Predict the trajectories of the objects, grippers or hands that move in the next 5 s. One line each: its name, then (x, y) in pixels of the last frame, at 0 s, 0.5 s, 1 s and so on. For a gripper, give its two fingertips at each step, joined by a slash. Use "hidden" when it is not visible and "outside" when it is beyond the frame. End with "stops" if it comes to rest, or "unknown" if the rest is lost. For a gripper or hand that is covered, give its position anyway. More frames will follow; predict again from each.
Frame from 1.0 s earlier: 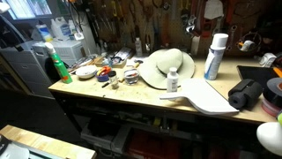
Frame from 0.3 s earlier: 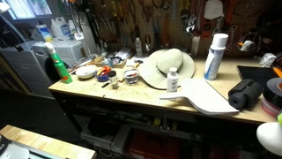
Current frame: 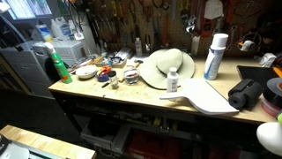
gripper: (22, 51)/(15, 47) (22, 51)/(15, 47) (23, 51)/(16, 47) (30, 64)/(26, 59) (44, 75)/(44, 68) (66, 65)/(64, 57) (90, 60)/(88, 54) (93, 68)/(90, 63) (98, 70)/(93, 67) (100, 70)/(96, 68) (103, 72)/(100, 69)

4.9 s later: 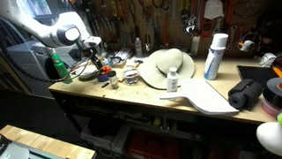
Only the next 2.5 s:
orange plastic tool: (104, 71) (104, 70) (107, 57) (115, 49) (120, 57) (123, 62)
gripper: (103, 72)/(99, 69) (102, 73)/(100, 71) (104, 59)/(103, 58) (114, 53)/(112, 51) (118, 60)/(116, 58) (121, 64)/(119, 61)

